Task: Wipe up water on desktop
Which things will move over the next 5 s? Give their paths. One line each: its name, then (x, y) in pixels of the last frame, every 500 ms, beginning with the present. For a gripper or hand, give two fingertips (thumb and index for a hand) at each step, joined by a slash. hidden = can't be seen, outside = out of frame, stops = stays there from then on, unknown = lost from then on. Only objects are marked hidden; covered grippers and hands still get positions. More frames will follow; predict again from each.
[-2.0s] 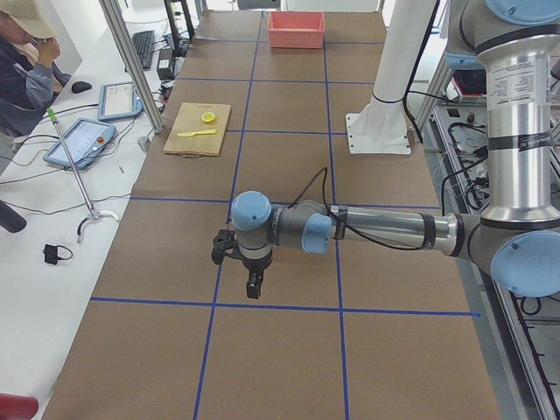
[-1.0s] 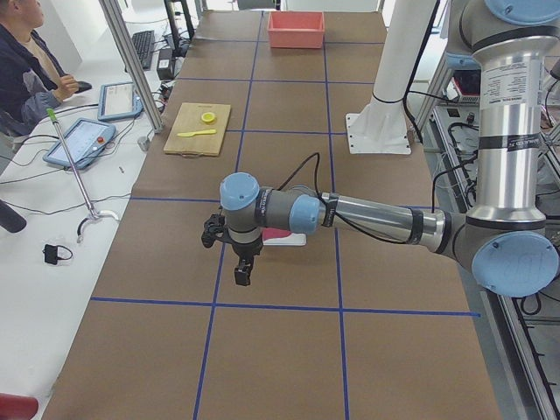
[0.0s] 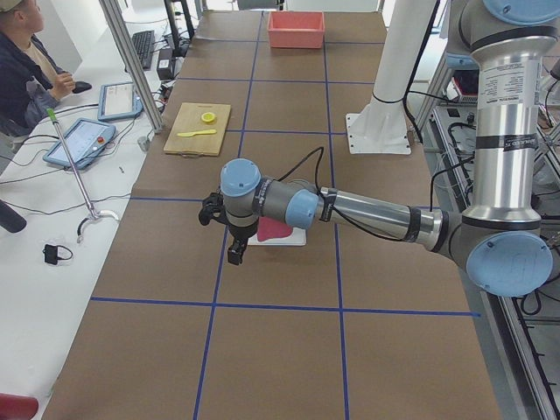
pink cloth: (275, 222) (275, 222) (275, 222) (275, 222) (275, 222) (275, 222) (275, 222) (271, 219) (266, 216) stops
clear drink cup: hidden hidden hidden (89, 37) (71, 47) (63, 52) (63, 51) (64, 51) (64, 51) (69, 49) (82, 39)
hand on the right: outside outside outside (86, 37)/(93, 29) (67, 47)/(75, 40) (58, 51)/(67, 44) (59, 50)/(69, 44) (60, 49)/(69, 44) (60, 49)/(69, 44) (65, 47)/(73, 41) (79, 39)/(84, 31)
robot's left gripper: (237, 255)/(250, 229) (242, 232)/(248, 207) (253, 222)/(258, 199) (260, 221)/(262, 204) (260, 223)/(262, 207) (260, 223)/(262, 209) (261, 216)/(261, 215) (261, 212)/(261, 212) (260, 205)/(260, 205) (257, 176)/(257, 176) (252, 161)/(252, 161)

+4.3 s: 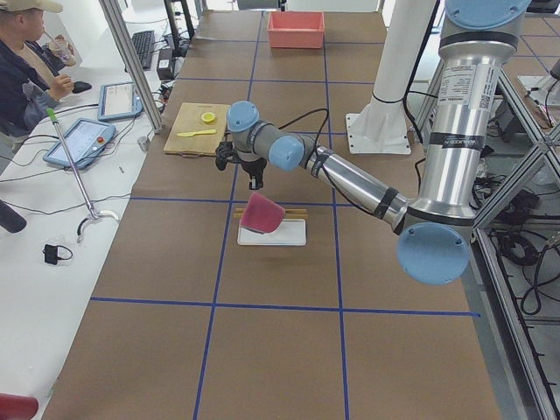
clear drink cup: (65, 52) (78, 42) (91, 33) (104, 24) hidden hidden hidden hidden hidden hidden hidden
hand on the left: (68, 77)/(74, 84) (69, 77)/(74, 84) (69, 78)/(74, 85) (69, 78)/(74, 85) (68, 78)/(74, 85) (69, 77)/(74, 84) (72, 78)/(77, 85) (77, 82)/(82, 87) (80, 85)/(86, 89) stops
hand on the right: (60, 49)/(69, 45) (74, 41)/(80, 34) (88, 34)/(91, 24) (102, 26)/(102, 14) (91, 26)/(92, 18) outside outside outside outside outside outside
robot's left gripper: (260, 188)/(260, 188) (253, 161)/(253, 161) (253, 178)/(254, 173) (254, 210)/(258, 195) (250, 219)/(254, 204) (248, 222)/(252, 208) stops

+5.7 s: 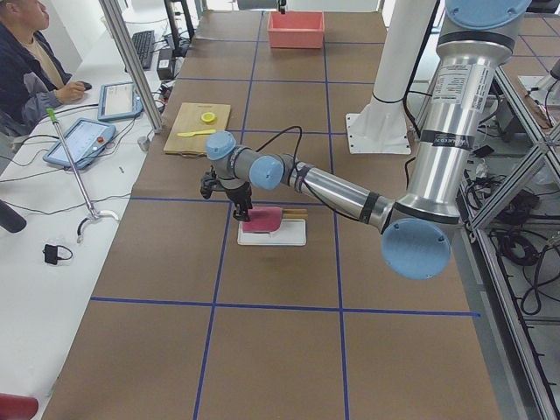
pink cloth: (262, 220) (263, 213) (264, 207) (265, 200) (268, 158) (270, 113) (271, 83) (269, 77) (268, 73) stops
robot's left gripper: (248, 222)/(250, 209) (248, 222)/(250, 210) (250, 213)/(250, 212) (254, 193)/(254, 192) (247, 139)/(247, 138) (256, 90)/(256, 89) (265, 67)/(265, 66) (262, 61)/(262, 60) (257, 58)/(257, 58) stops
robot's right gripper: (285, 16)/(282, 14) (285, 16)/(282, 14) (285, 16)/(283, 14) (285, 16)/(283, 13) (284, 18)/(280, 16) (279, 29)/(275, 27) (277, 42)/(272, 39) (285, 60)/(274, 59) (291, 72)/(279, 70) (284, 68)/(273, 65) (280, 67)/(270, 63)

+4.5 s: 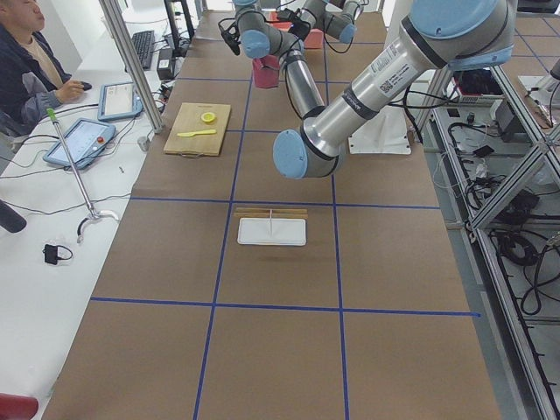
pink cloth: (266, 71) (267, 70) (269, 69) (271, 74) (277, 87) (282, 101) (289, 87) (295, 72) (299, 88) (300, 98) (299, 103)
robot's left gripper: (258, 56)/(258, 56) (260, 55)/(259, 54) (261, 55)/(260, 54) (261, 59)/(259, 55) (253, 78)/(244, 61) (248, 87)/(238, 66) (250, 87)/(239, 66) (250, 87)/(240, 66) (252, 92)/(242, 70) (250, 98)/(240, 76) (240, 119)/(234, 97)
robot's right gripper: (284, 68)/(273, 65) (280, 67)/(270, 63) (279, 68)/(273, 66) (275, 67)/(275, 67) (277, 75)/(276, 75) (288, 96)/(288, 96) (291, 83)/(290, 82) (295, 66)/(295, 66) (300, 77)/(300, 77) (305, 104)/(304, 104) (300, 103)/(300, 102)

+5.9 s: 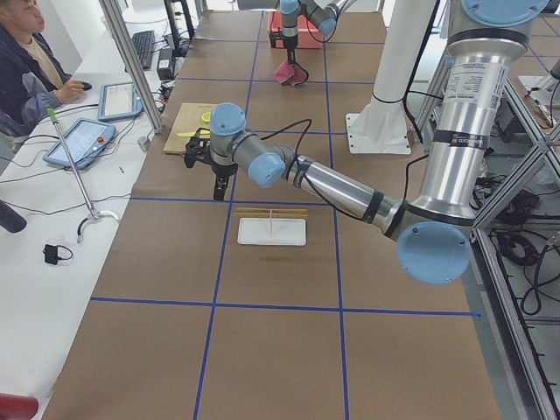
pink cloth: (291, 74) (295, 87) (299, 99) (300, 90) (296, 57) (288, 22) (295, 17) hidden hidden hidden hidden
robot's left gripper: (220, 196)/(226, 172) (223, 217)/(232, 193) (226, 222)/(234, 197) (227, 223)/(235, 198) (226, 223)/(234, 198) (227, 224)/(235, 199) (228, 225)/(236, 200) (230, 229)/(237, 203) (227, 254)/(236, 227) (251, 299)/(258, 269) (263, 298)/(270, 267)
robot's right gripper: (293, 70)/(293, 70) (306, 95)/(306, 95) (306, 108)/(306, 107) (301, 85)/(301, 84) (298, 57)/(298, 56) (292, 19)/(292, 19) (299, 3)/(298, 3) (301, 5)/outside (301, 7)/(295, 1) stops

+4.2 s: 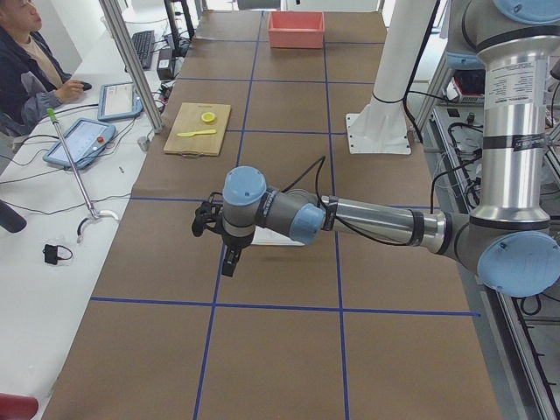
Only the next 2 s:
robot's left gripper: (231, 277)/(241, 248) (259, 301)/(267, 270) stops

